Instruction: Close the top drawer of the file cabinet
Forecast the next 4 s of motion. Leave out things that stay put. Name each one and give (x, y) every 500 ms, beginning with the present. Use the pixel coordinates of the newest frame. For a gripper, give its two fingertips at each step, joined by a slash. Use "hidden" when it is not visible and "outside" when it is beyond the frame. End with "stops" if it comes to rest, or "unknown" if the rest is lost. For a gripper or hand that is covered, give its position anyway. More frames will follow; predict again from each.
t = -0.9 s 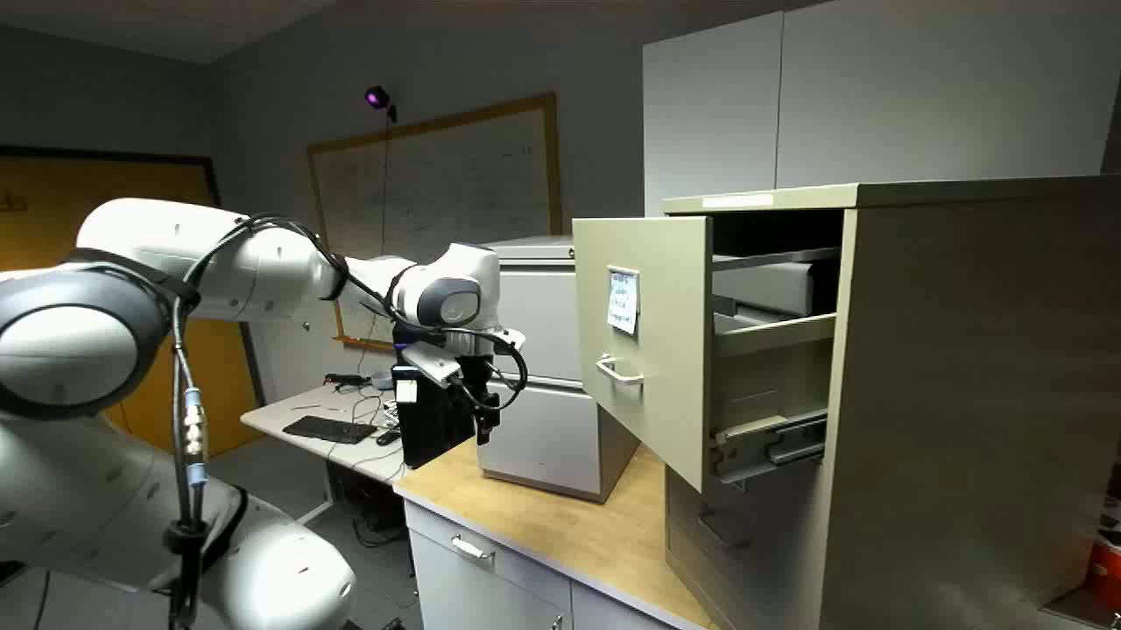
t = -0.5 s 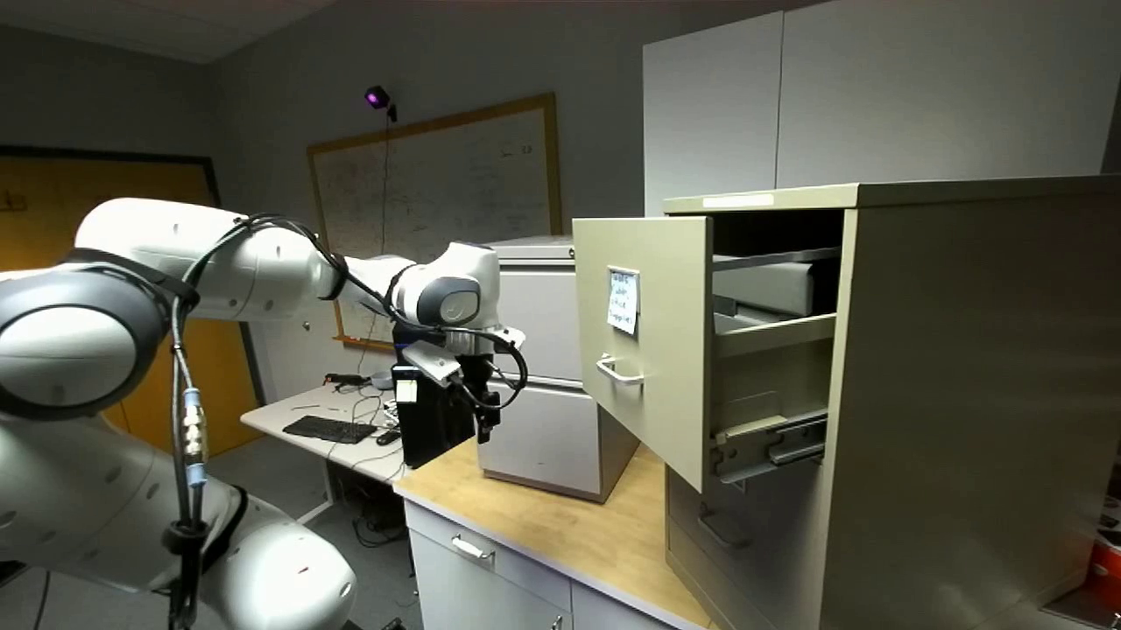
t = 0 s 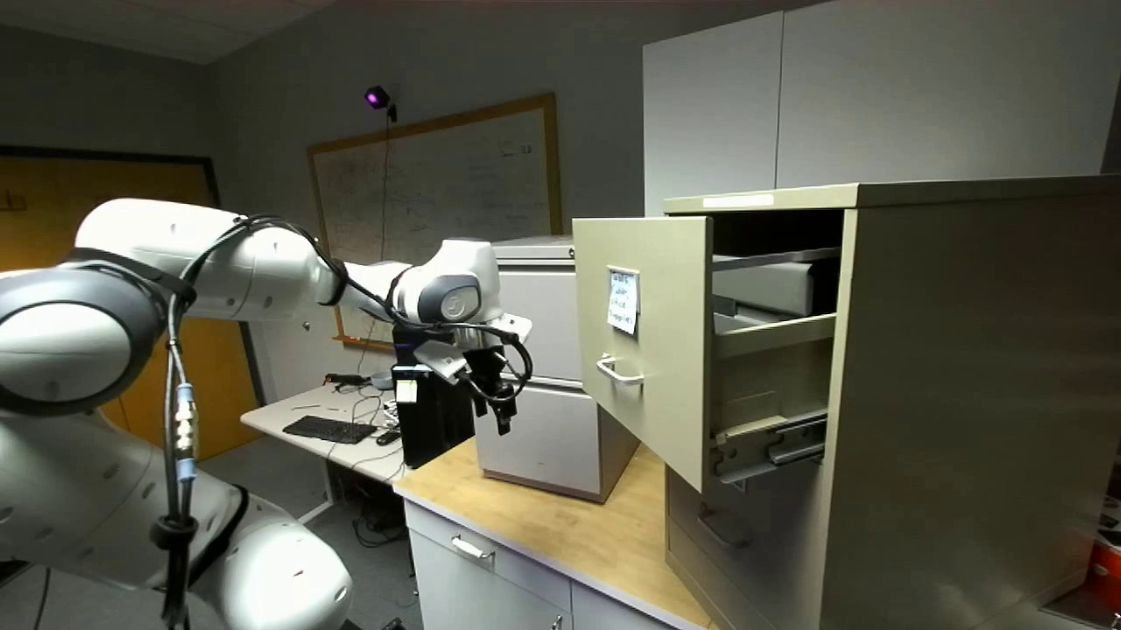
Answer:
beige top drawer: (694, 343) (694, 343) (694, 343) (699, 342) (711, 339) (730, 333) (748, 327) (752, 325) (757, 322)
gripper: (503, 432)/(481, 415) (541, 399)/(534, 393) (573, 352)/(572, 352) (595, 309)/(594, 309) (614, 307)/(614, 307) (642, 308)/(642, 308) (662, 305)/(662, 305) (670, 303)/(670, 303) (681, 301)/(681, 301)

